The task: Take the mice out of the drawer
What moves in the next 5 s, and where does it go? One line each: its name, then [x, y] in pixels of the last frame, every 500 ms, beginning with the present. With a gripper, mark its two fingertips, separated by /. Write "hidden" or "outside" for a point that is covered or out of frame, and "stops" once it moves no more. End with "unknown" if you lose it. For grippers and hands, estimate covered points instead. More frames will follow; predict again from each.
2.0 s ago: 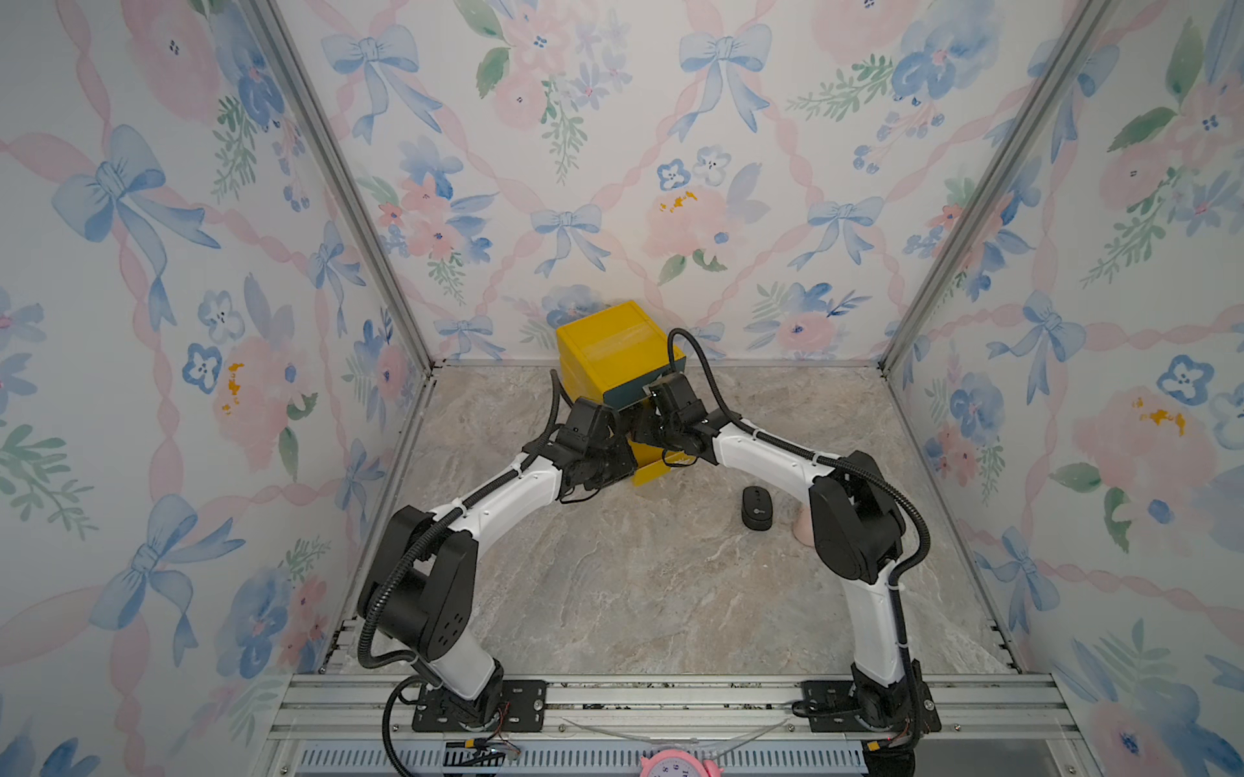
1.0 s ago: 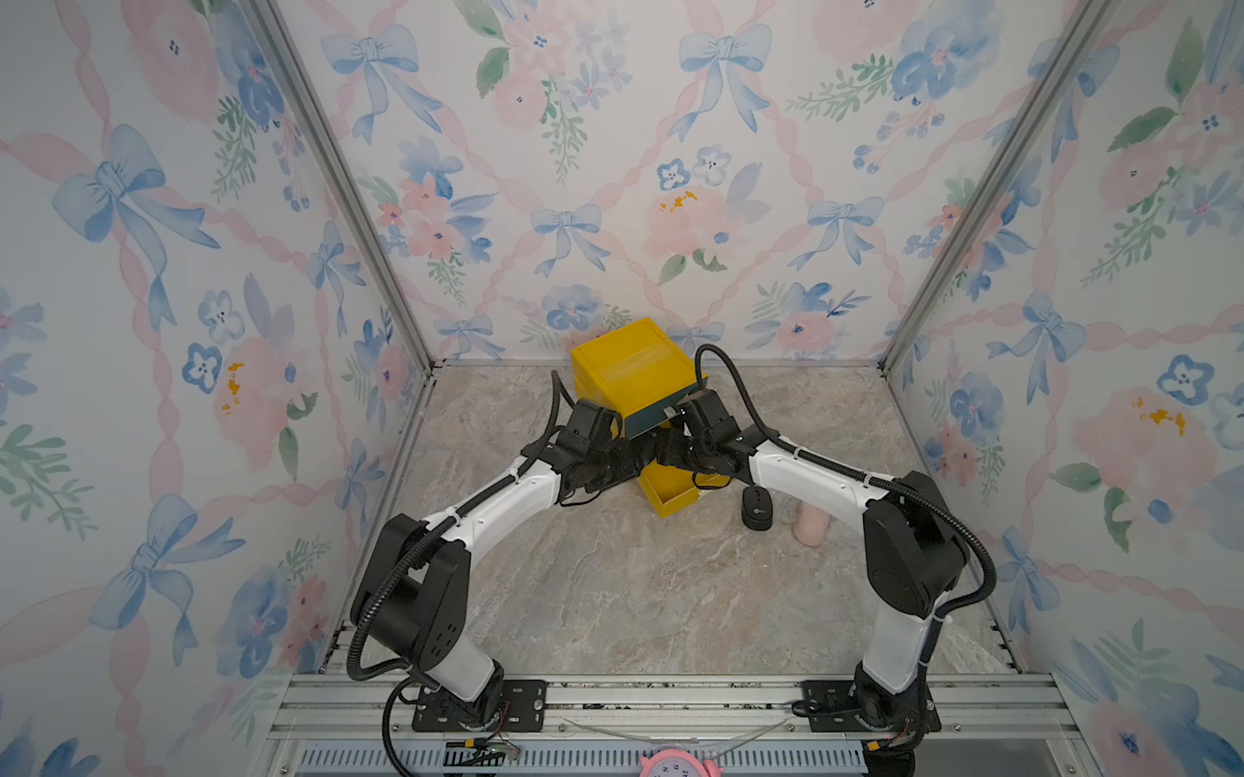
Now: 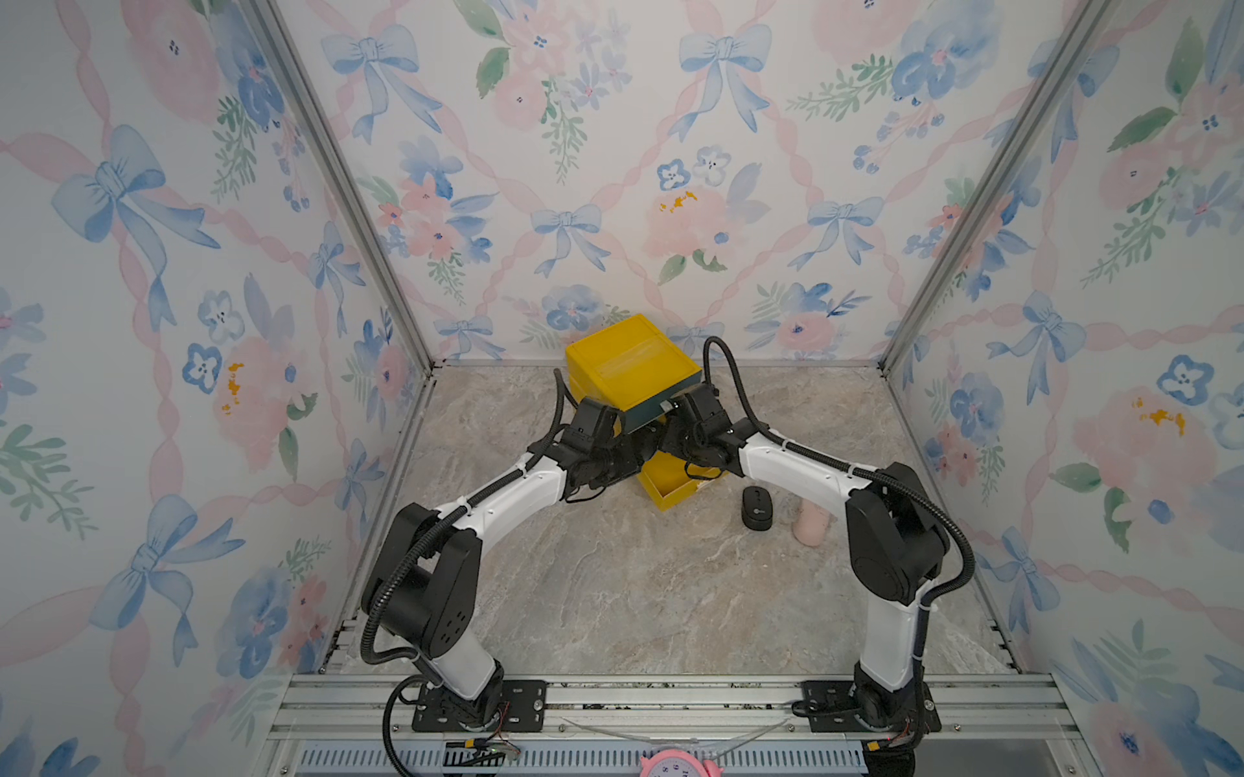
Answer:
yellow drawer cabinet: [634, 394] [631, 394] [620, 385] [617, 384] [613, 380] [610, 377] stops
yellow drawer: [674, 456] [671, 456] [659, 445] [656, 444] [653, 441] [651, 439] [650, 437] stops
black computer mouse: hidden hidden hidden hidden hidden [634, 428] [633, 429] [627, 421] [626, 419] [628, 415] [657, 417]
robot's left gripper: [631, 467]/[643, 461] [631, 467]/[643, 461] [629, 468]/[640, 463] [622, 465]/[633, 459] [620, 461]/[631, 455] [619, 461]/[630, 455] [613, 463]/[623, 457] stops
robot's right gripper: [662, 435]/[684, 444] [649, 430]/[676, 435] [631, 437]/[661, 437] [654, 440]/[682, 440] [635, 433]/[668, 429] [630, 427]/[662, 421] [621, 440]/[654, 432] [622, 433]/[652, 427] [622, 429]/[647, 423] [624, 423]/[646, 417] [641, 422]/[664, 417]

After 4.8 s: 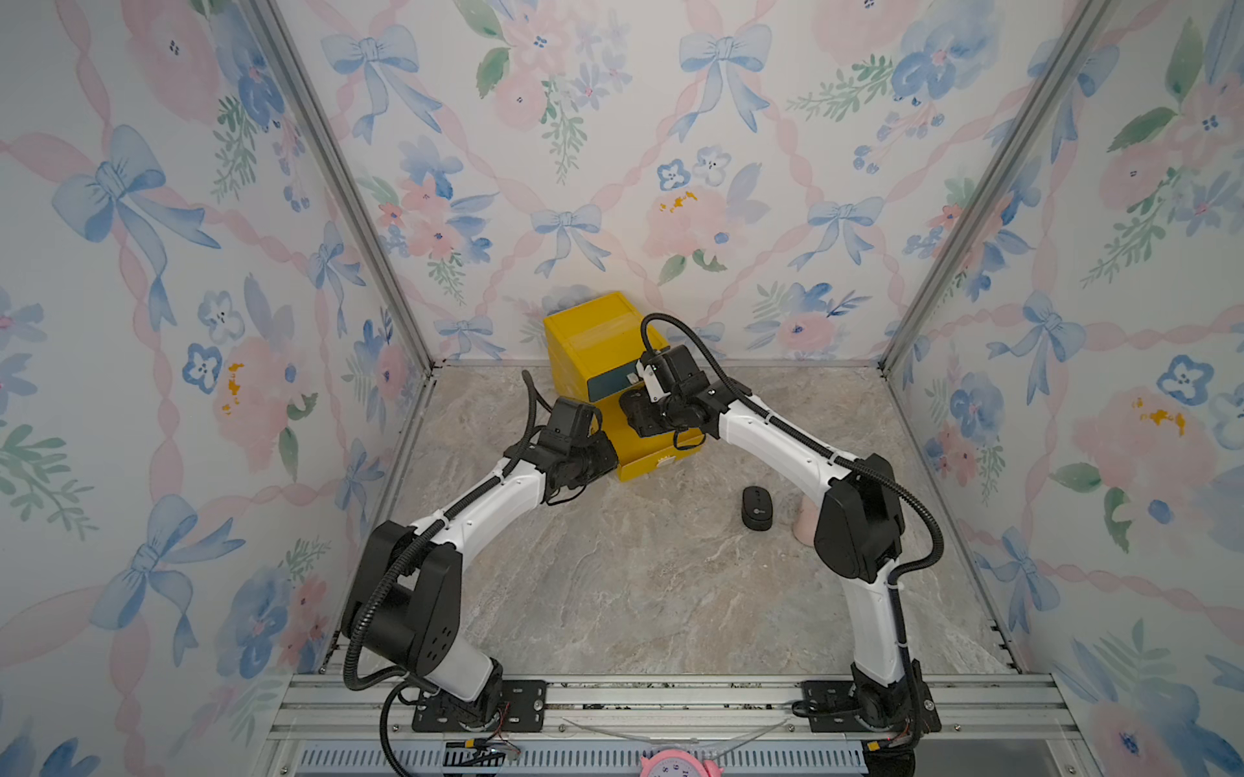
black computer mouse: [638, 412] [686, 425] [736, 445] [761, 455] stops
robot's right gripper: [632, 419]/[655, 414] [681, 433]/[704, 430] [753, 455]/[776, 460] [748, 462]/[780, 468] [706, 416]/[742, 415] [647, 418]/[676, 410] [643, 411]/[673, 402] [635, 416]/[664, 405] [634, 411]/[666, 402] [632, 398]/[665, 392] [635, 412]/[666, 408]

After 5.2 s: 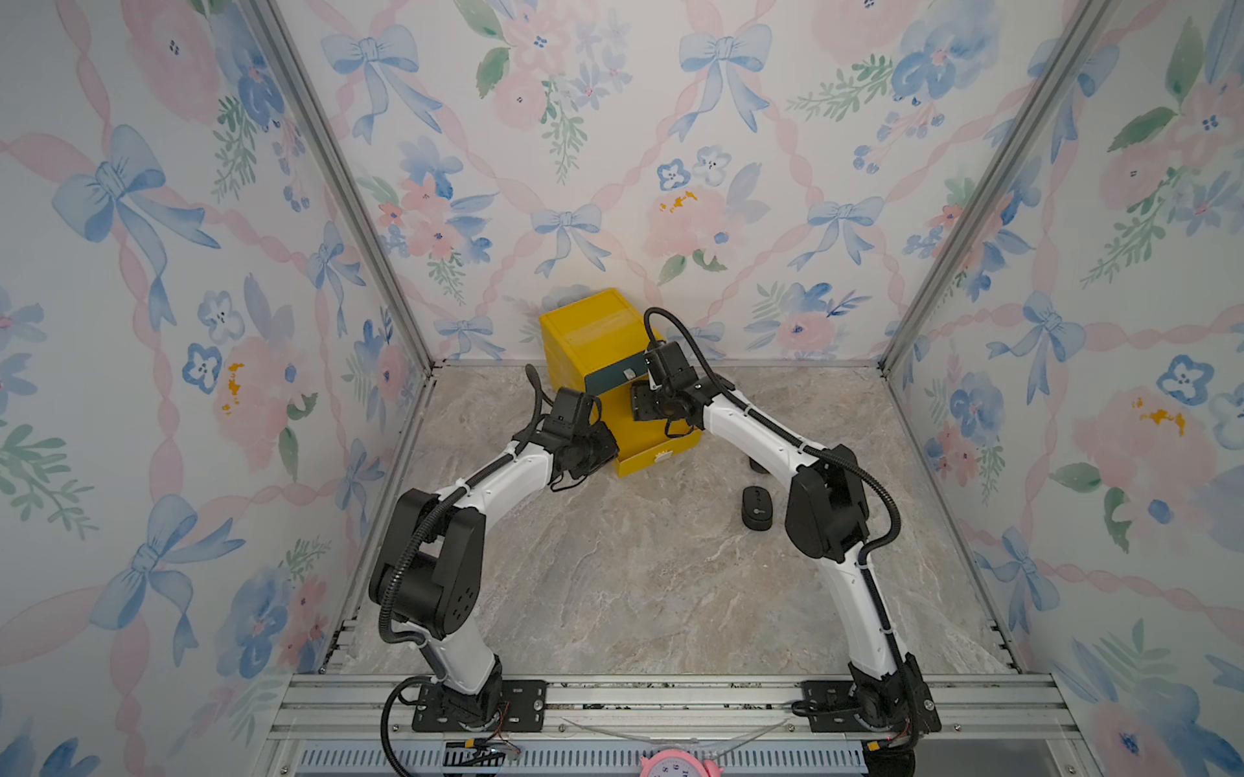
yellow drawer: [641, 423] [639, 421] [636, 418] [636, 418] [638, 418] [638, 418] [638, 418] [635, 415] [622, 401] [607, 384] [612, 377]
black computer mouse: [643, 396] [641, 395] [639, 395] [643, 398] [657, 404] [707, 486] [710, 513] stops
robot's left gripper: [608, 455]/[618, 449] [609, 456]/[618, 449] [610, 455]/[619, 449] [610, 455]/[619, 448] [610, 455]/[620, 448] [606, 455]/[620, 445] [587, 440]/[606, 427] [523, 365]/[556, 346] [518, 327]/[553, 312] [529, 303]/[558, 292] [561, 333]/[581, 324]
robot's right gripper: [632, 403]/[663, 400] [630, 408]/[659, 405] [630, 404]/[654, 401] [633, 412]/[655, 407] [649, 414]/[673, 409] [699, 494]/[724, 491] [695, 525]/[729, 522] [674, 442]/[705, 443] [660, 413]/[691, 415] [647, 397]/[676, 399] [643, 396]/[673, 398]

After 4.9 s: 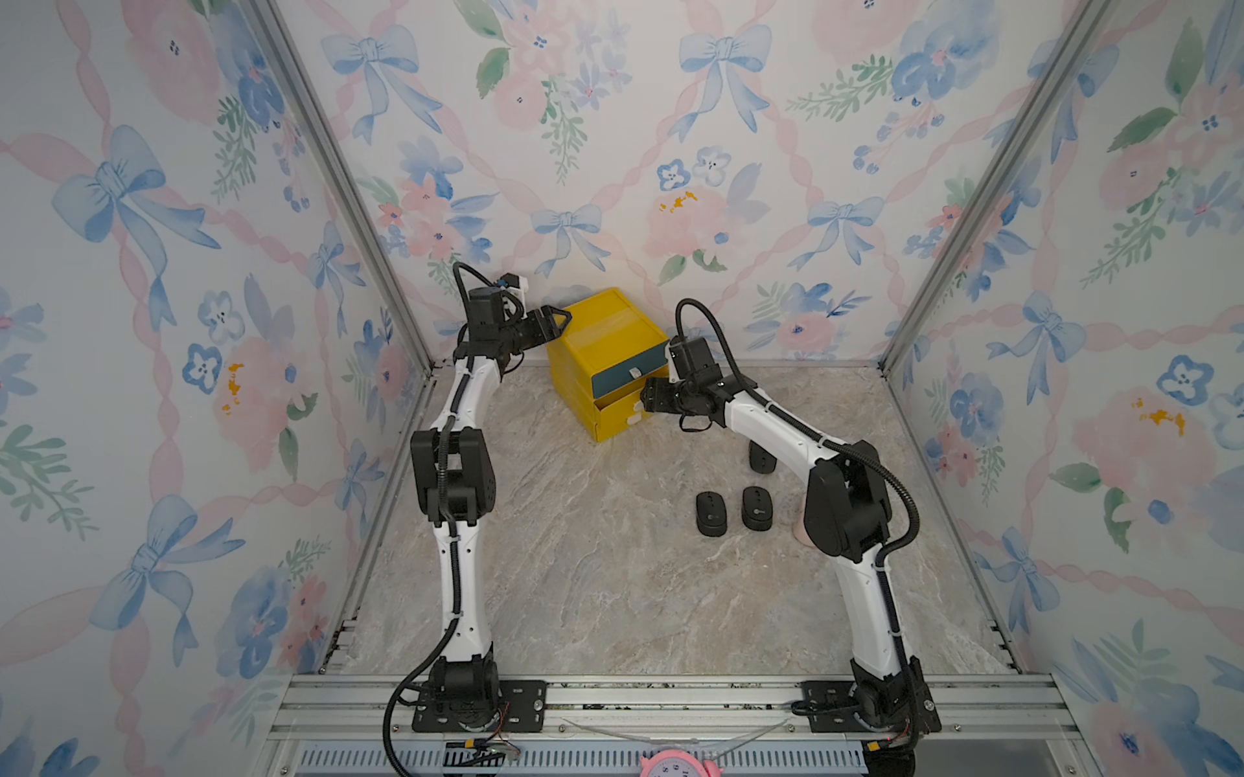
yellow drawer cabinet: [606, 363] [618, 379] [615, 384] [608, 385] [603, 387] [604, 388] [603, 388] [601, 388] [586, 410] [573, 437] [575, 437]
yellow drawer: [610, 375] [618, 388] [615, 392] [608, 393] [603, 395] [604, 396] [603, 396] [601, 396] [587, 418] [577, 445] [579, 445]
yellow drawer: [610, 394] [618, 407] [615, 412] [608, 414] [603, 416] [604, 418] [603, 418] [601, 418] [589, 439] [579, 466] [581, 466]
robot's left gripper: [553, 324]/[573, 315] [566, 369]/[590, 360] [559, 375]/[589, 364] [563, 371]/[591, 360] [546, 407]/[575, 394] [539, 376]/[577, 365] [535, 358]/[572, 342] [553, 363]/[581, 349] [527, 401]/[558, 385] [501, 405]/[537, 386] [555, 395]/[591, 383]
robot's right gripper: [643, 395]/[672, 397] [657, 424]/[687, 427] [667, 408]/[698, 412] [657, 403]/[689, 407] [612, 460]/[645, 458] [667, 426]/[693, 437] [667, 377]/[682, 394] [631, 377]/[645, 394] [604, 415]/[622, 431] [630, 462]/[649, 477] [644, 479]/[660, 495]

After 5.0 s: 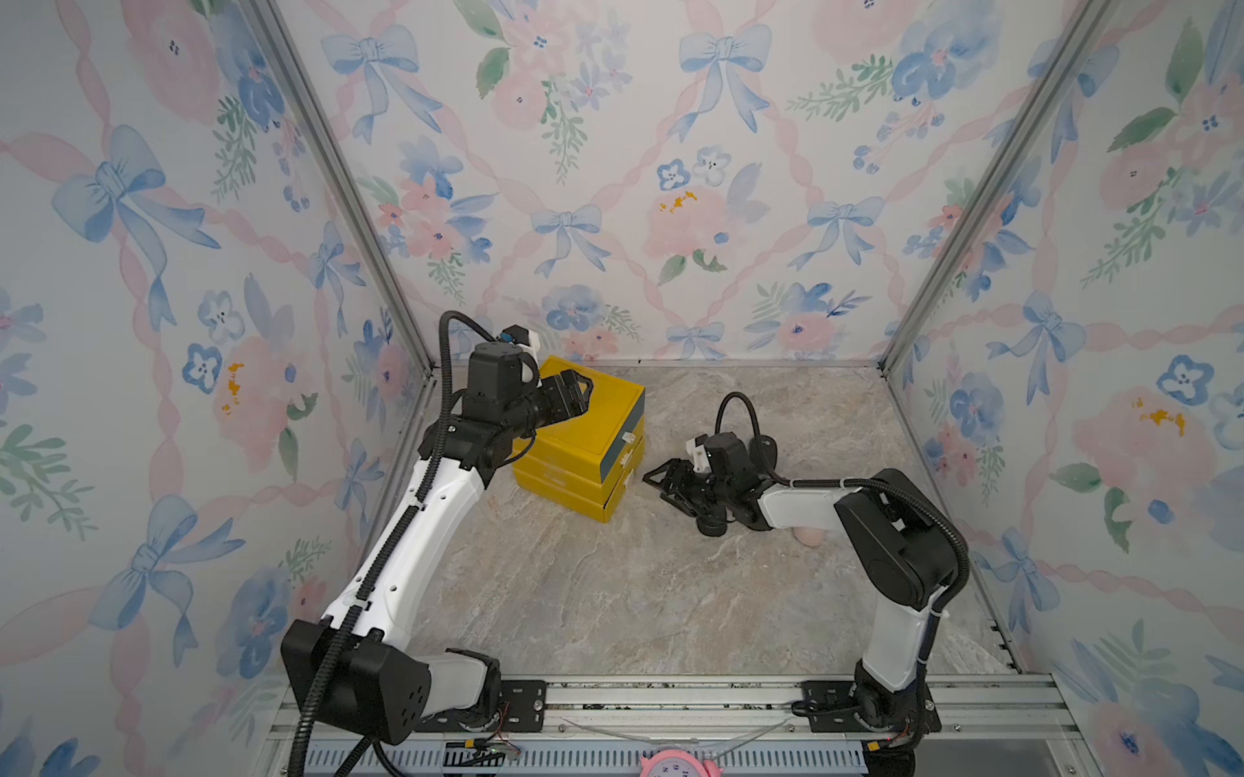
yellow drawer: [581, 466] [581, 466] [581, 466] [593, 472] [649, 488] stops
black computer mouse: hidden hidden hidden hidden [645, 493] [655, 497] [654, 497] [651, 496] [651, 494] [654, 492] [713, 454]
robot's right gripper: [644, 479]/[660, 495] [630, 476]/[650, 490] [625, 476]/[648, 488] [642, 479]/[669, 488] [702, 497]/[733, 506] [675, 483]/[706, 479] [653, 508]/[679, 493] [642, 510]/[666, 490] [644, 511]/[670, 489] [647, 508]/[665, 493] [701, 467]/[723, 461]

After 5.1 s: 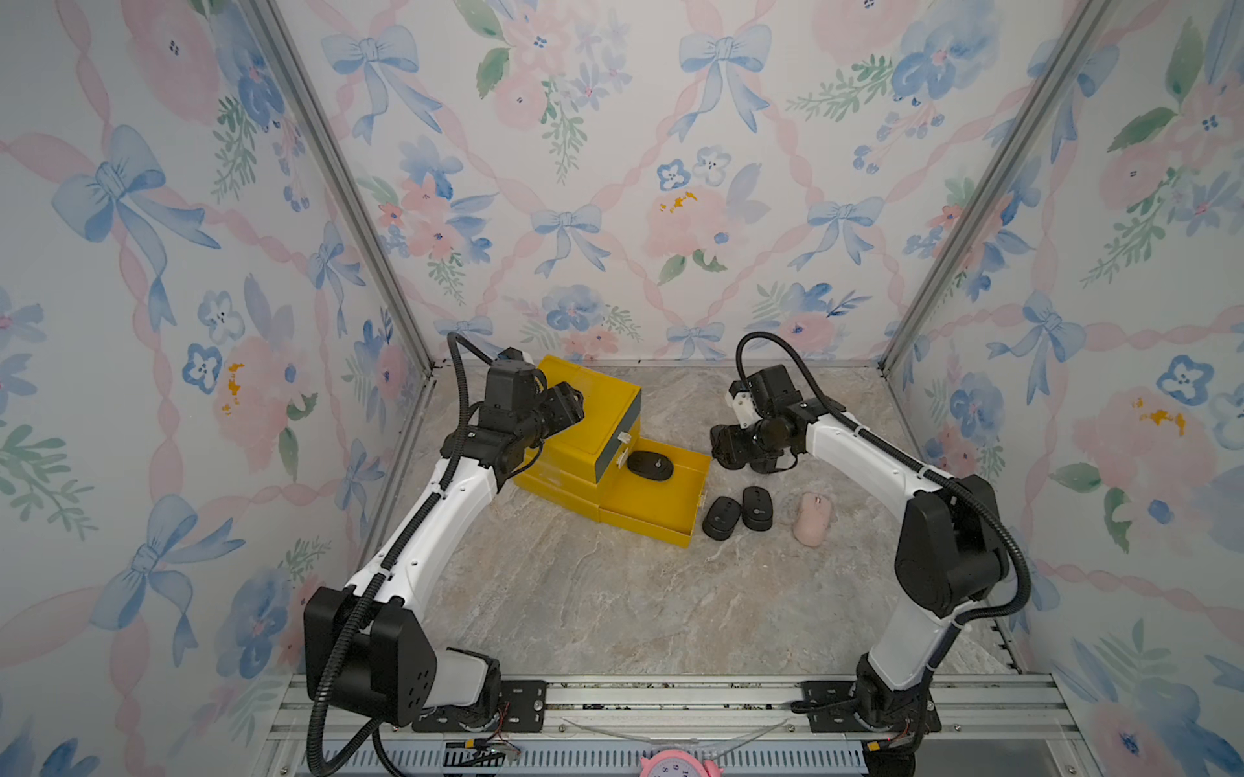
black computer mouse: [649, 464] [649, 464] [649, 464] [648, 464] [643, 463] [639, 467] [636, 464] [643, 458] [714, 448] [805, 447] [805, 458]
robot's right gripper: [716, 454]/[740, 451] [719, 451]/[747, 454] [686, 429]/[717, 422] [653, 476]/[678, 461] [639, 482]/[662, 464] [634, 475]/[661, 455] [627, 482]/[653, 463] [632, 478]/[650, 465] [703, 446]/[727, 441] [798, 462]/[823, 469] [782, 446]/[818, 455]

